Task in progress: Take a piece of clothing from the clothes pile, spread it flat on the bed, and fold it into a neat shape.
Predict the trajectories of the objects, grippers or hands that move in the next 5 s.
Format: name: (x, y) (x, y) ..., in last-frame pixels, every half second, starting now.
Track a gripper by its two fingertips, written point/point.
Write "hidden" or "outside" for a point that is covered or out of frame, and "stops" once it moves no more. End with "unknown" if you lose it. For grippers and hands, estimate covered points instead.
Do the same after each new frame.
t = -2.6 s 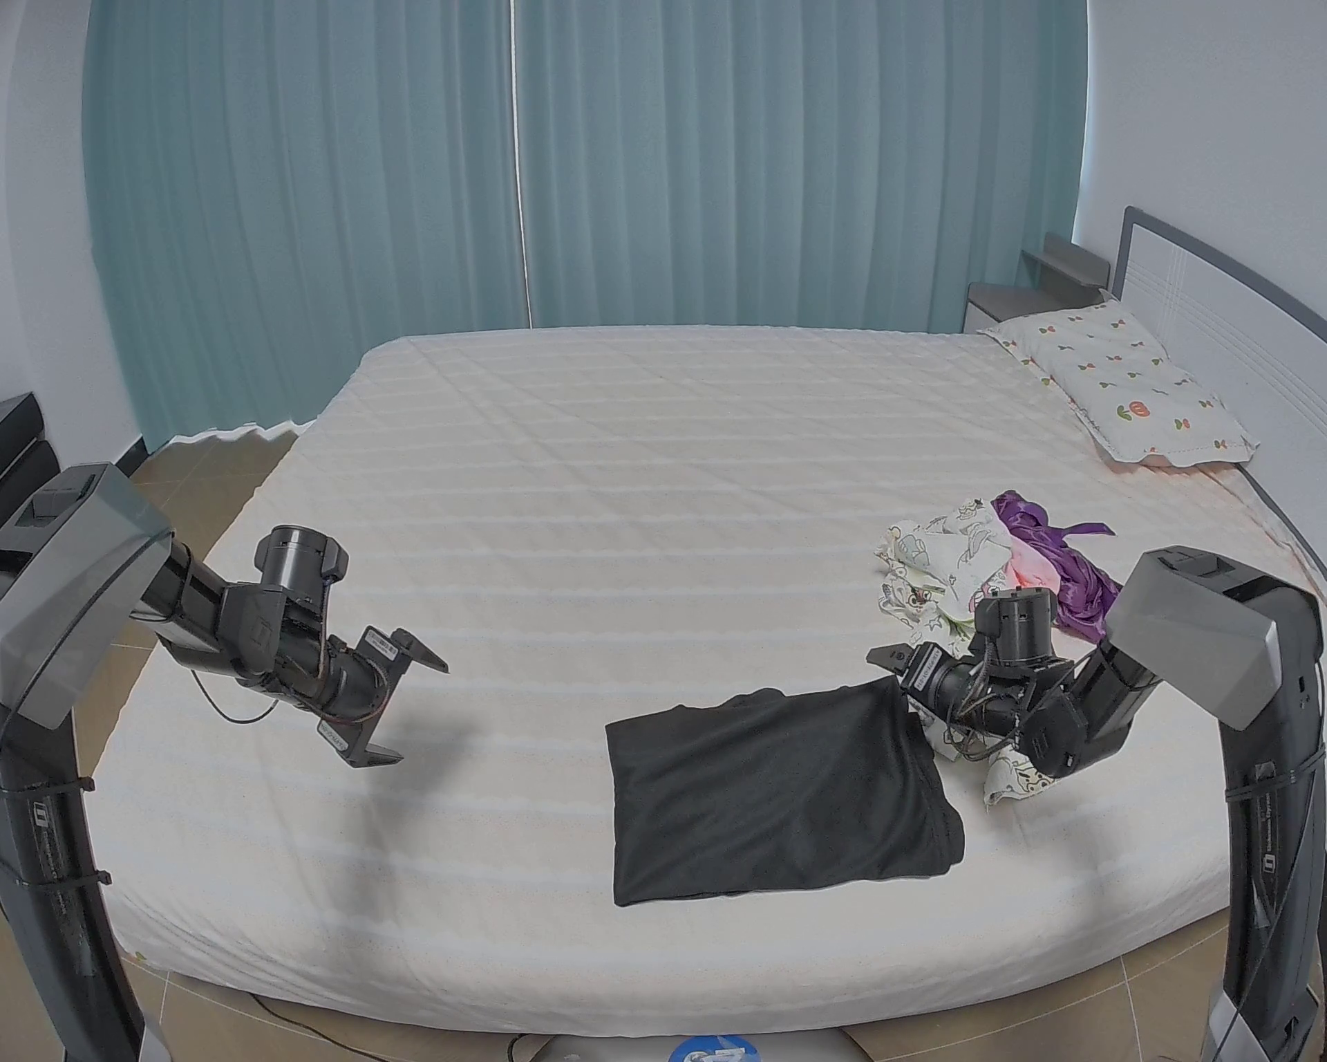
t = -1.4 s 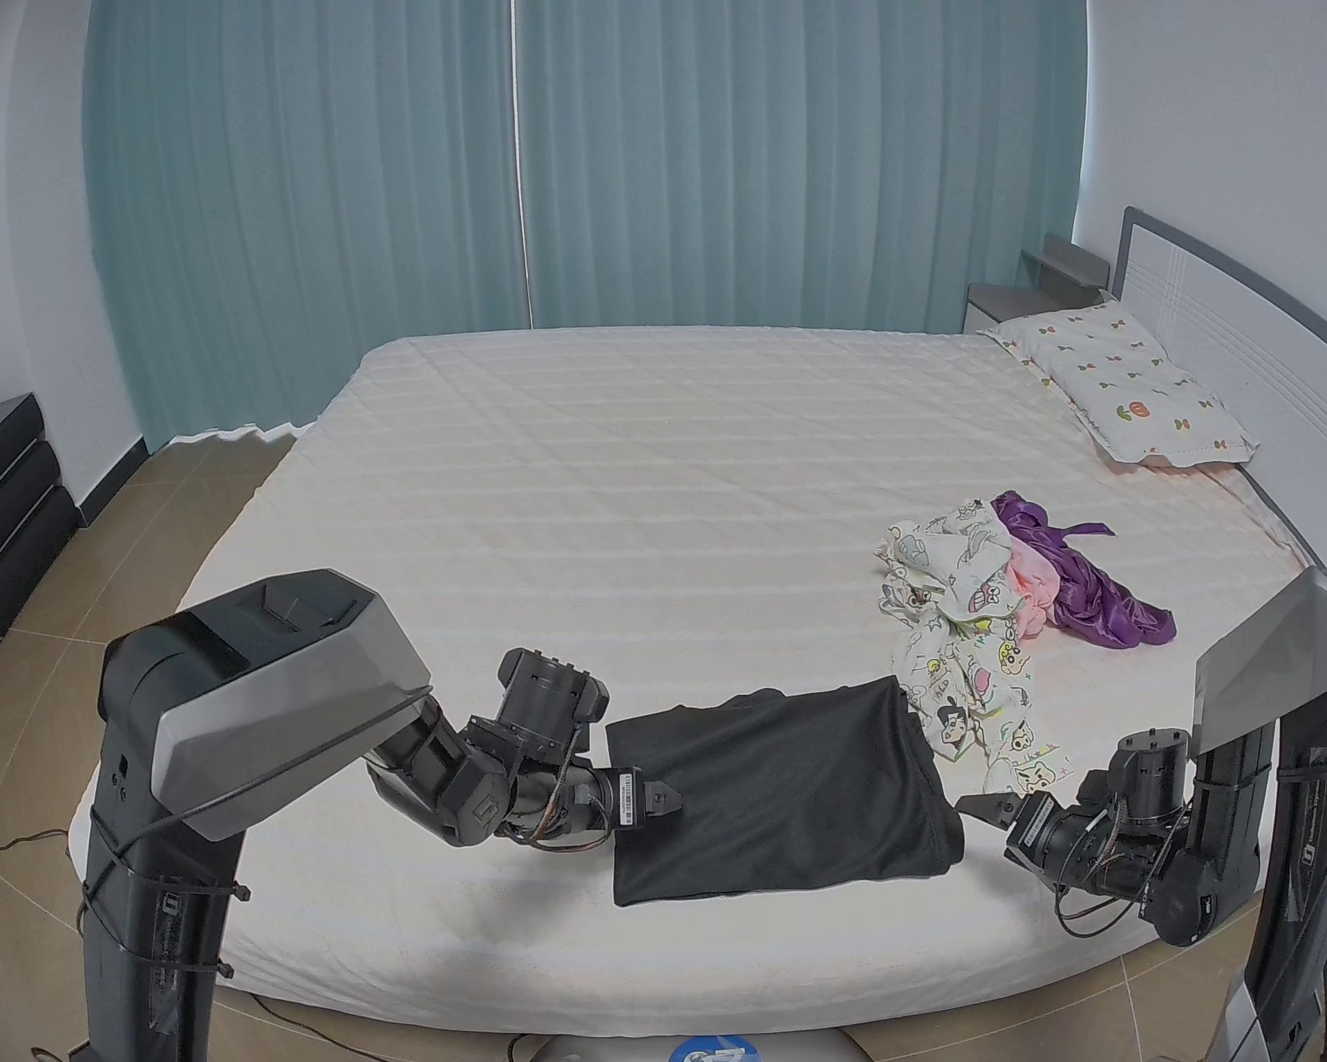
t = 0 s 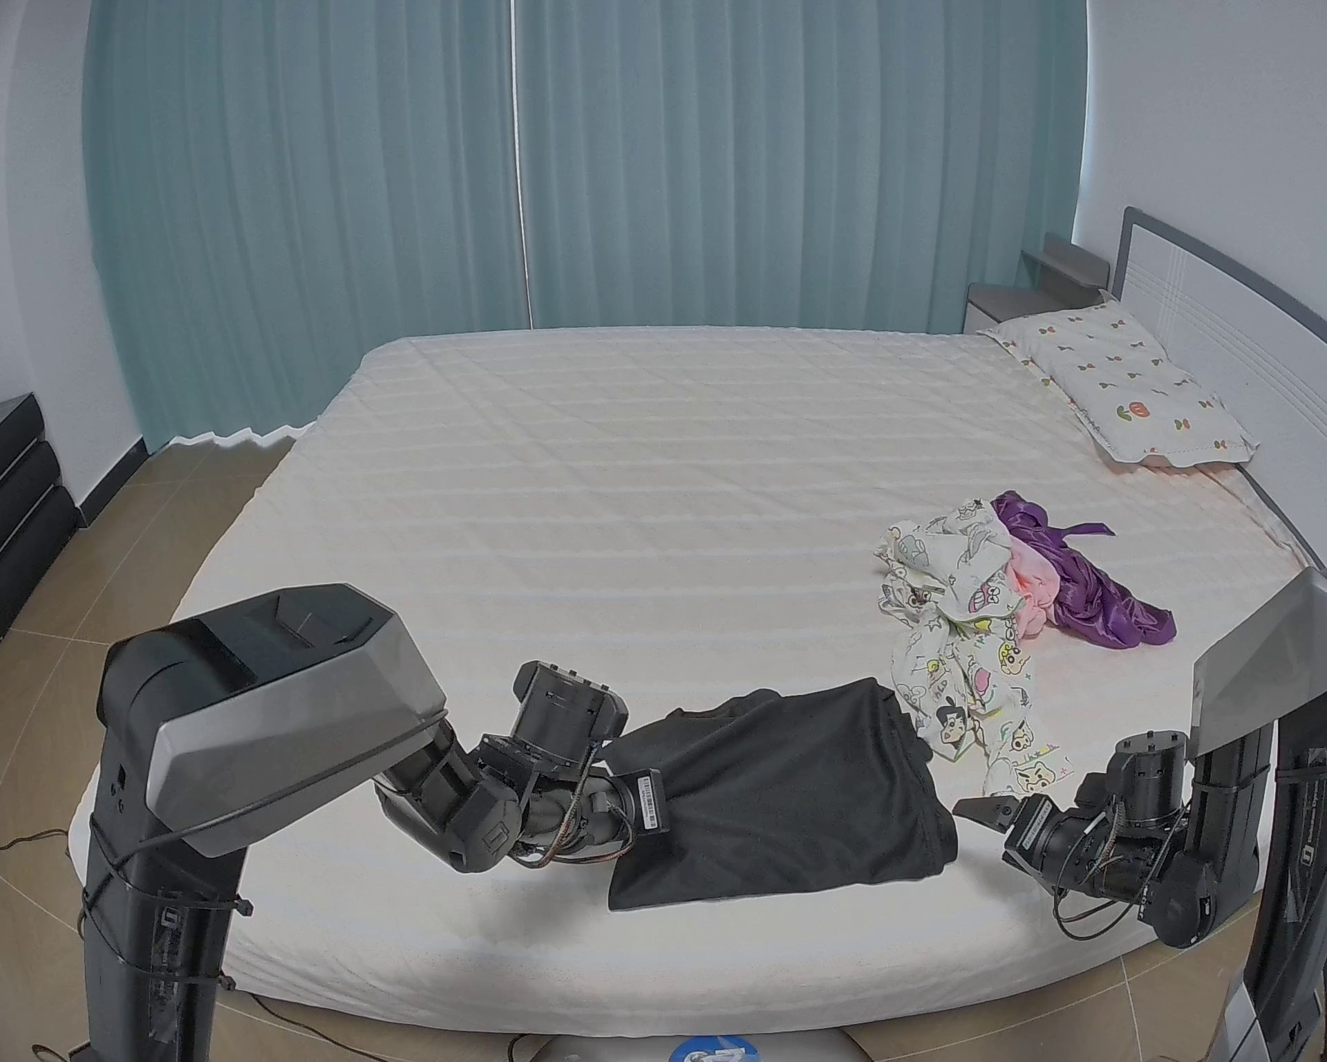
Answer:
black folded garment: (780, 801) (701, 805) (623, 810) (545, 814) (498, 815) stops
robot's left gripper: (649, 811)/(656, 810) (603, 805)/(610, 803) (492, 787)/(498, 784) (360, 781)/(365, 778) (338, 803)/(354, 792) (315, 772)/(375, 729) (339, 758)/(401, 719) (373, 730)/(377, 727) (360, 703)/(364, 700) (327, 729)/(381, 678) (354, 783)/(415, 736)

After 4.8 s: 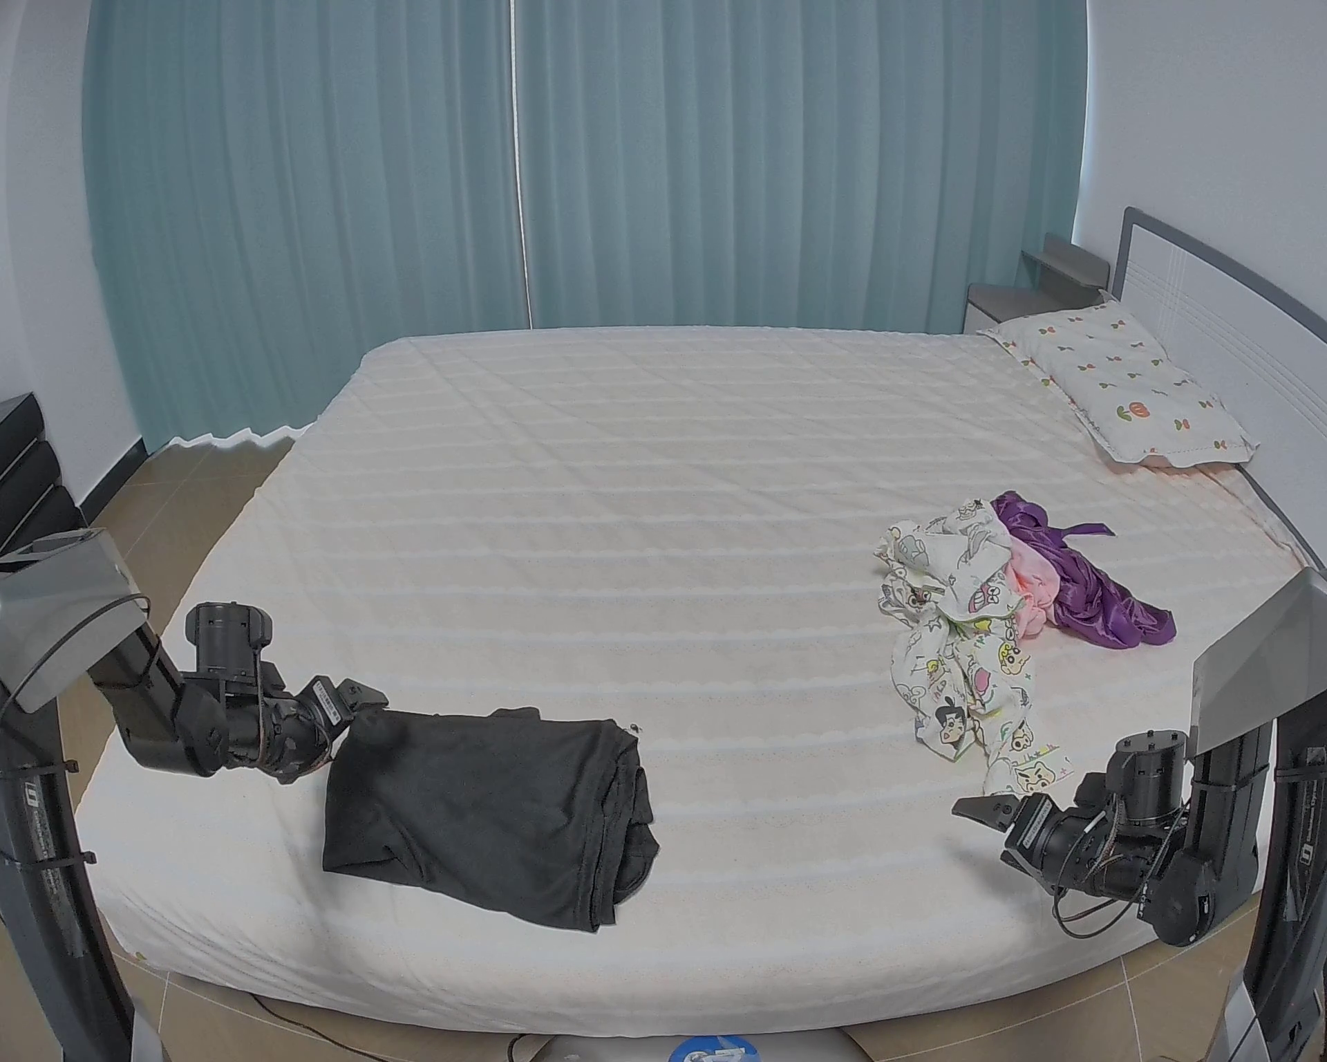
robot's left gripper: (335, 760)/(390, 707) (377, 806)/(443, 766) (357, 846)/(433, 828) (326, 811)/(400, 781) (276, 741)/(340, 700) (250, 770)/(301, 744) (262, 905)/(305, 944) (183, 939)/(245, 1023) (51, 872)/(142, 911) (57, 871)/(156, 933) (66, 881)/(167, 944)
robot's right gripper: (960, 802)/(1005, 850) (959, 802)/(1005, 850) (961, 801)/(1007, 849) (973, 764)/(1017, 813) (1065, 679)/(1106, 723) (1165, 756)/(1201, 777) (1209, 895)/(1247, 861) (1220, 926)/(1294, 846) (1231, 913)/(1309, 845) (1239, 902)/(1314, 845) (1241, 901)/(1314, 845)

